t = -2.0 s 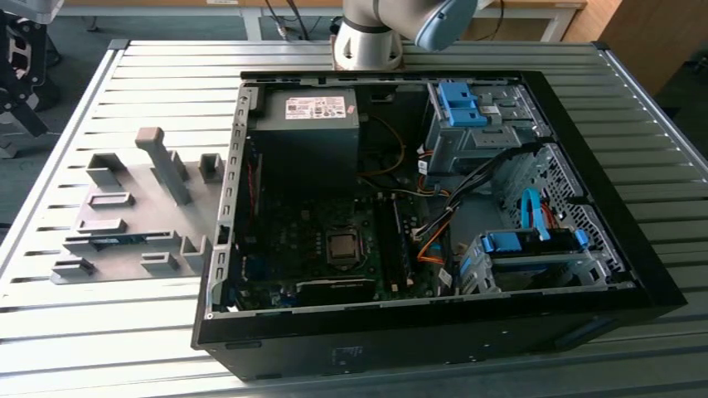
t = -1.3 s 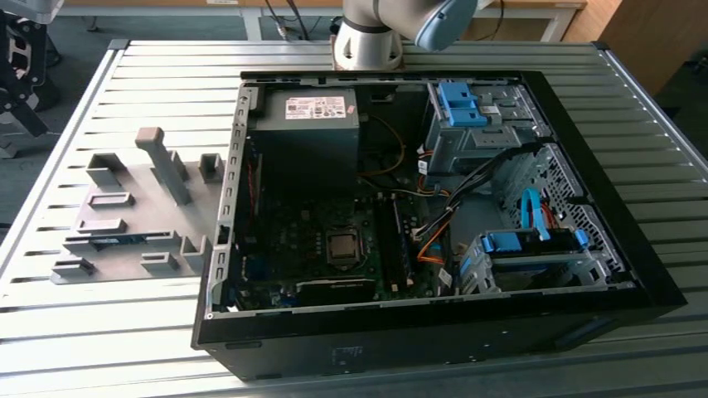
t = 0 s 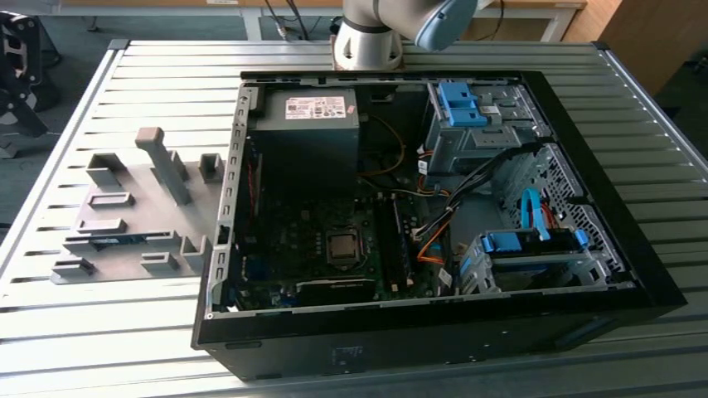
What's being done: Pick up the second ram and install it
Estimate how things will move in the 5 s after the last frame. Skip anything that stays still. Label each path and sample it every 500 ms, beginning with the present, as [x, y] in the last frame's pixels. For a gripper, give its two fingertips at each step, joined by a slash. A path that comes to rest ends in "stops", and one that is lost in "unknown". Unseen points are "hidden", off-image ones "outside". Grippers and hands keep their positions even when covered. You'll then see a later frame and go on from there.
gripper: [39, 137]/[39, 137] [39, 138]/[39, 139] [40, 140]/[39, 140] [40, 140]/[39, 141] [39, 141]/[39, 141] [39, 141]/[39, 141] [39, 141]/[39, 141] [39, 141]/[38, 142] [40, 143]/[40, 143] [43, 145]/[42, 146] [46, 140]/[40, 152]

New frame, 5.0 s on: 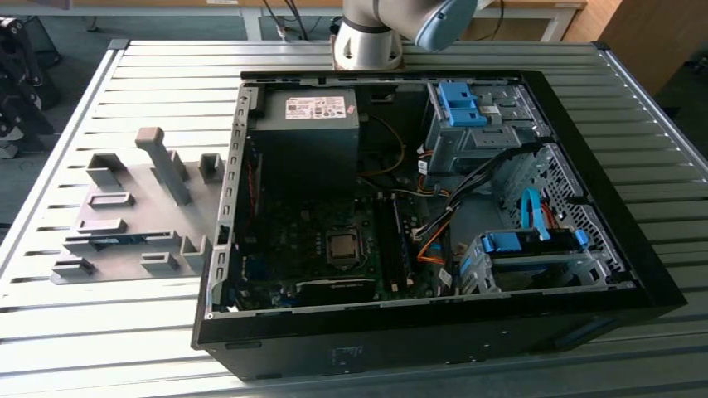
gripper: [46, 140]/[40, 152] [51, 136]/[38, 159] [56, 139]/[41, 166] [58, 142]/[44, 169] [60, 144]/[46, 171] [61, 145]/[47, 172] [61, 145]/[47, 172] [61, 145]/[47, 172] [64, 149]/[50, 176] [66, 154]/[53, 181] [68, 160]/[54, 187]

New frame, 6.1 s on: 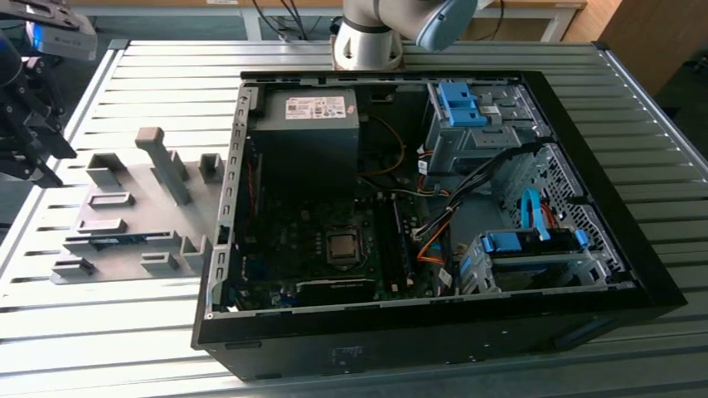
gripper: [69, 162]/[56, 189] [71, 163]/[58, 191] [71, 164]/[59, 192] [72, 166]/[60, 193] [73, 166]/[61, 193] [74, 167]/[61, 194] [74, 167]/[61, 194] [74, 168]/[62, 195] [77, 173]/[65, 199] [80, 177]/[68, 204] [83, 182]/[71, 208]

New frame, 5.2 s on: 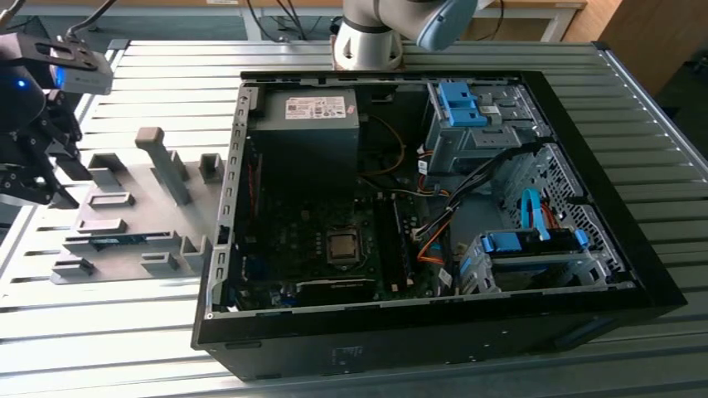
gripper: [85, 183]/[73, 209] [88, 187]/[77, 213] [90, 189]/[79, 216] [90, 190]/[79, 216] [91, 190]/[80, 216] [93, 192]/[82, 218] [96, 198]/[85, 224] [99, 203]/[88, 229] [102, 208]/[92, 233] stops

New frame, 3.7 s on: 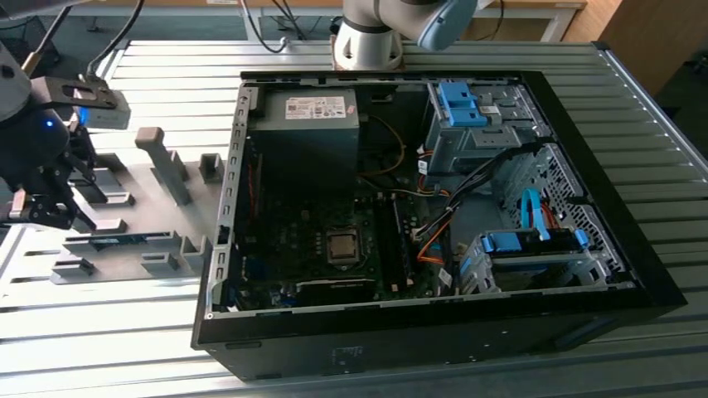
gripper: [100, 205]/[90, 231] [103, 209]/[93, 235] [104, 210]/[94, 236] [104, 210]/[94, 236] [105, 211]/[95, 237] [107, 215]/[97, 240] [110, 218]/[101, 243] [113, 221]/[103, 246] [113, 222]/[104, 246] [116, 225]/[107, 250] [117, 228]/[109, 250]

